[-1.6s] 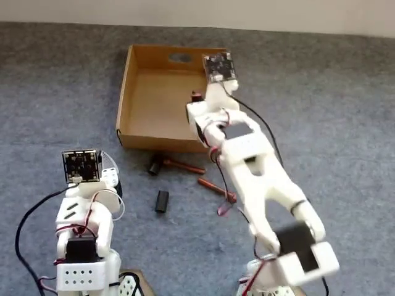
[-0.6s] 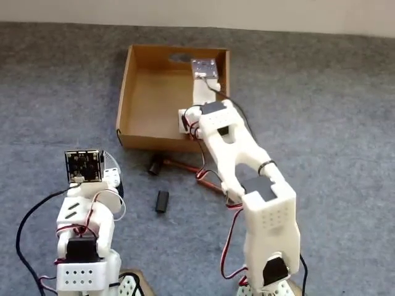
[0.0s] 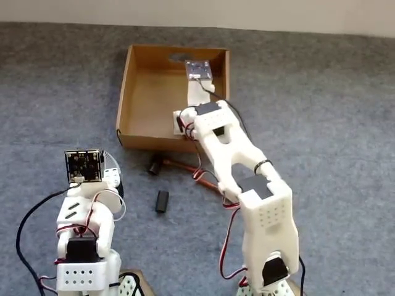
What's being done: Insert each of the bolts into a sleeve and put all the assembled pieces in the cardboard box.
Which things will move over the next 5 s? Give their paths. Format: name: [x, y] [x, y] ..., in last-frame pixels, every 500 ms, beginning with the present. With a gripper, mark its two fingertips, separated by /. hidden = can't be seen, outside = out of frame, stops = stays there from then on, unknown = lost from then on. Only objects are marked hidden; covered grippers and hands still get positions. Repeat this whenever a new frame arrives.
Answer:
left gripper: [99, 156]/[106, 153] [99, 156]/[106, 153] [99, 156]/[106, 153] [99, 156]/[106, 153] [86, 157]/[95, 153] [70, 159]/[81, 153] [58, 159]/[70, 153] [60, 158]/[73, 152] [62, 157]/[75, 151] stops
right gripper: [183, 125]/[196, 124] [184, 115]/[198, 113] [184, 104]/[199, 102] [181, 109]/[195, 106] [178, 129]/[194, 125] [177, 152]/[193, 146] [174, 173]/[191, 166] [166, 186]/[183, 179] [159, 198]/[174, 192] [162, 201]/[175, 196] [217, 187]/[229, 185]

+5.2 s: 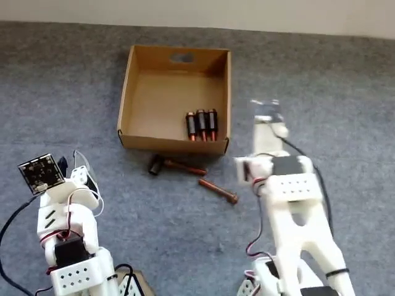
black sleeve: hidden hidden hidden [259, 213] [263, 214] hidden [253, 179] [257, 177] [286, 176] [293, 176] [294, 177]
left gripper: [63, 157]/[76, 151] [63, 157]/[76, 151] [63, 157]/[76, 151] [63, 157]/[76, 151] [67, 159]/[82, 154] [84, 164]/[99, 161] [100, 165]/[114, 162] [124, 175]/[139, 178] [163, 186]/[175, 198] [211, 183]/[210, 199] [223, 185]/[220, 198]
right gripper: [252, 179]/[264, 178] [255, 205]/[267, 204] [254, 209]/[267, 208] [253, 212]/[266, 211] [257, 203]/[270, 203] [253, 183]/[267, 183] [246, 177]/[260, 179] [249, 174]/[263, 177] [278, 172]/[292, 178] [285, 172]/[299, 178] [285, 172]/[300, 179]

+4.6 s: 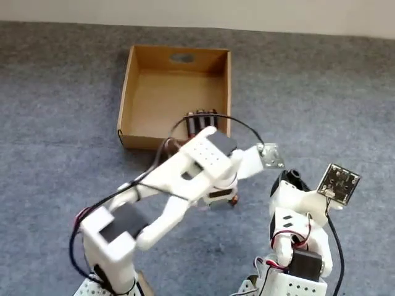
black sleeve: [293, 176] [294, 177] [294, 177] [293, 177] [292, 177] [288, 176] [287, 176] [277, 175] [248, 164] [237, 155] [231, 147]
copper bolt: [218, 191] hidden hidden hidden hidden hidden [154, 215] hidden hidden hidden hidden
left gripper: [220, 182]/[217, 198] [223, 185]/[220, 198] [226, 189]/[223, 198] [210, 192]/[209, 200] [182, 194]/[184, 202] [159, 202]/[164, 210] [155, 207]/[160, 214] [154, 208]/[160, 215] [159, 172]/[167, 178] [173, 139]/[184, 144] [190, 108]/[202, 113]
right gripper: [285, 172]/[299, 178] [285, 173]/[300, 179] [286, 173]/[300, 179] [285, 173]/[300, 179] [284, 172]/[298, 178] [280, 171]/[294, 177] [279, 171]/[293, 177] [269, 172]/[283, 176] [239, 162]/[255, 162] [228, 152]/[244, 152] [221, 144]/[238, 142]

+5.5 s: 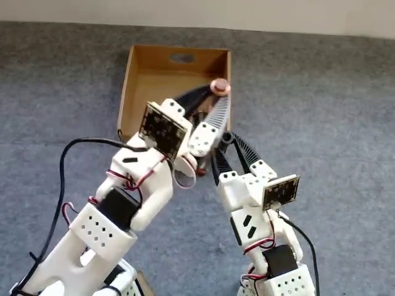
copper bolt: [217, 94] [223, 99] [222, 105] [219, 104] [231, 106] [231, 111] [227, 111] [225, 112] [229, 130] [219, 125] [219, 134]
left gripper: [213, 87]/[228, 92] [219, 92]/[234, 98] [218, 98]/[232, 104] [215, 97]/[230, 103] [228, 98]/[243, 106] [228, 104]/[243, 111] [224, 103]/[238, 110] [221, 105]/[236, 112] [226, 121]/[240, 131] [213, 112]/[232, 122] [186, 110]/[207, 119]

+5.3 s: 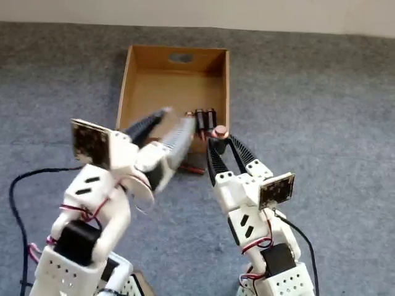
black sleeve: [219, 144] [218, 149] [236, 135] [242, 118] [197, 89] [187, 103] [177, 117] [173, 122] hidden [175, 124] hidden
copper bolt: [219, 139] [218, 146] [236, 130] [242, 113] [197, 88] [187, 103] [178, 118] [174, 124] hidden [175, 125] hidden
left gripper: [169, 110]/[191, 117] [99, 154]/[105, 154] [99, 152]/[104, 151] [99, 150]/[104, 150] [99, 150]/[104, 150] [99, 150]/[104, 150] [99, 150]/[104, 150] [99, 150]/[104, 150] [99, 150]/[104, 150] [90, 152]/[95, 151] [69, 155]/[73, 154]
right gripper: [210, 140]/[229, 136] [209, 146]/[226, 142] [227, 131]/[246, 128] [232, 114]/[252, 111] [188, 88]/[206, 87] [179, 102]/[195, 101] [171, 116]/[185, 115] [166, 120]/[181, 118] [171, 110]/[188, 108] [175, 116]/[192, 114] [161, 155]/[178, 152]

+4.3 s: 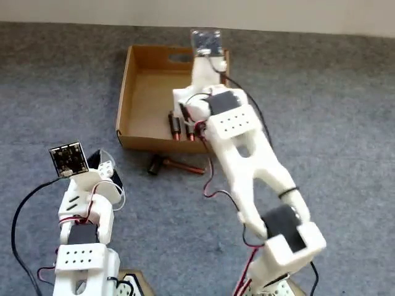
black sleeve: [156, 165] hidden hidden hidden hidden hidden hidden hidden hidden hidden [254, 171]
copper bolt: [184, 166] hidden hidden hidden hidden hidden hidden hidden hidden hidden [206, 186]
left gripper: [99, 150]/[104, 150] [77, 154]/[82, 153] [56, 157]/[60, 156] [56, 157]/[60, 156] [56, 157]/[60, 156] [55, 157]/[60, 156] [56, 157]/[61, 155] [56, 156]/[61, 154] [65, 158]/[71, 156] [78, 161]/[86, 159] [92, 163]/[101, 163]
right gripper: [181, 101]/[198, 99] [166, 139]/[184, 137] [152, 178]/[170, 175] [144, 169]/[164, 169] [143, 164]/[163, 165] [149, 163]/[163, 165] [162, 180]/[174, 179] [177, 201]/[188, 196] [196, 201]/[208, 197] [219, 189]/[232, 187] [242, 176]/[256, 177]

